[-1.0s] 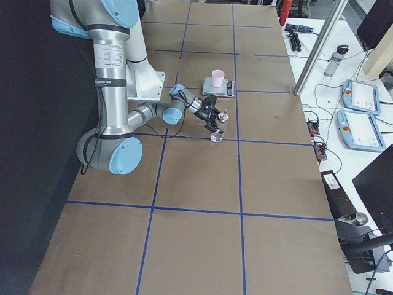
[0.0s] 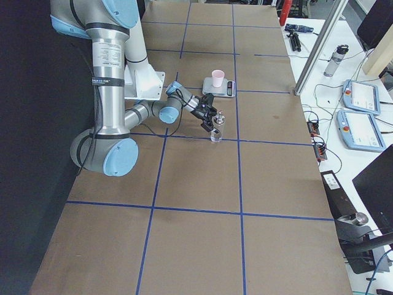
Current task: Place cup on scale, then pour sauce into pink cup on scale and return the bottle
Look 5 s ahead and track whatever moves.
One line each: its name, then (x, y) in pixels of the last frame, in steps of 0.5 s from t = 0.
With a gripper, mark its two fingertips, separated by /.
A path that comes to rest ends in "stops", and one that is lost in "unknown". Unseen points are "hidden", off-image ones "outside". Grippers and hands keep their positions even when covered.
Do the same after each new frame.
robot's left gripper: outside outside outside outside outside outside outside outside/(233, 1) outside/(224, 4) outside/(222, 1) outside/(221, 1)
robot's right gripper: (221, 121)/(219, 132) (214, 121)/(212, 133) (204, 118)/(201, 129) (194, 103)/(191, 114) (202, 104)/(201, 115) (222, 125)/(223, 137) (228, 154)/(234, 172) (214, 177)/(221, 198) (214, 182)/(216, 204) (208, 194)/(212, 215) (214, 188)/(216, 210)

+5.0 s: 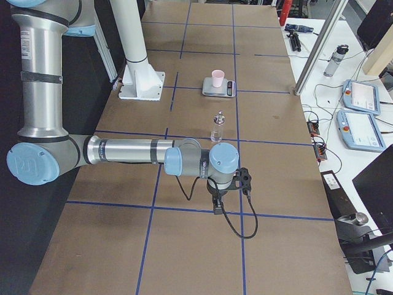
robot's right gripper: (214, 187)/(216, 209) (221, 181)/(222, 203) (223, 178)/(223, 199) (223, 177)/(223, 198) (223, 177)/(223, 198) (223, 177)/(223, 198) (223, 179)/(224, 200) (223, 182)/(225, 203) stops

